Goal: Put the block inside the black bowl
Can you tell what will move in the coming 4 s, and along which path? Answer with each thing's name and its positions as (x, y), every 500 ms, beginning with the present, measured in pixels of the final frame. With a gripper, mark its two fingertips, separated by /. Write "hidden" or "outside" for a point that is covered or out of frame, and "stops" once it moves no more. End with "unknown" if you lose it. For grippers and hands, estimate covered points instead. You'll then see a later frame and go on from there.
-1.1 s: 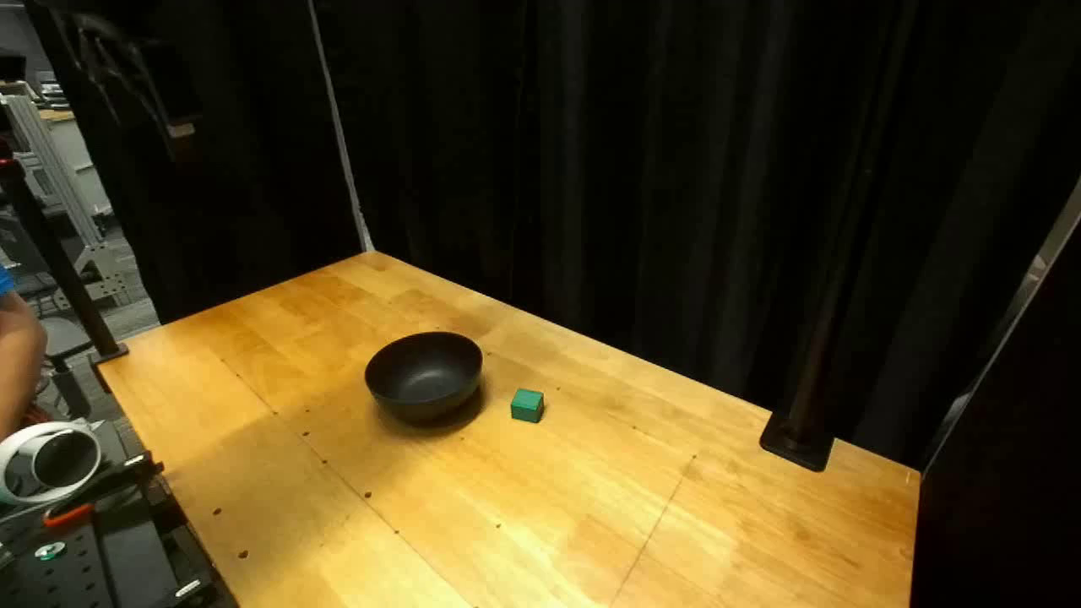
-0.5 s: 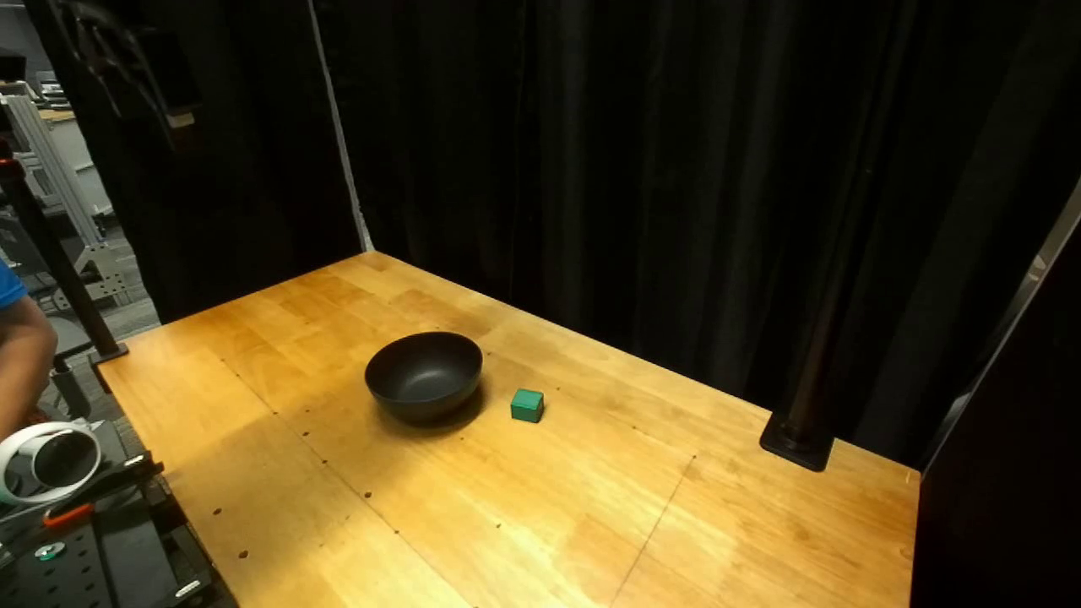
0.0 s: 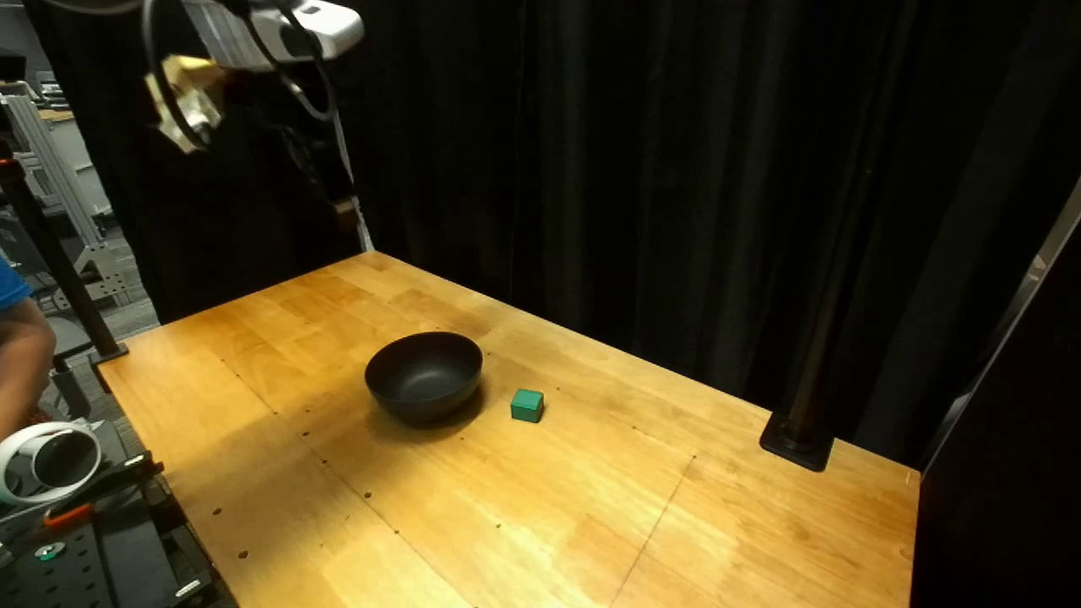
green block: (527, 405) (527, 405) (527, 405) (527, 405) (527, 405) (527, 405) (526, 404) (516, 381) (497, 333)
gripper: (356, 229)/(332, 200) (477, 318)/(468, 287) (519, 376)/(522, 340) (529, 387)/(536, 346) (527, 392)/(534, 351) (516, 420)/(528, 378) (534, 425)/(539, 401) (522, 397)/(526, 377) (483, 353)/(486, 333)

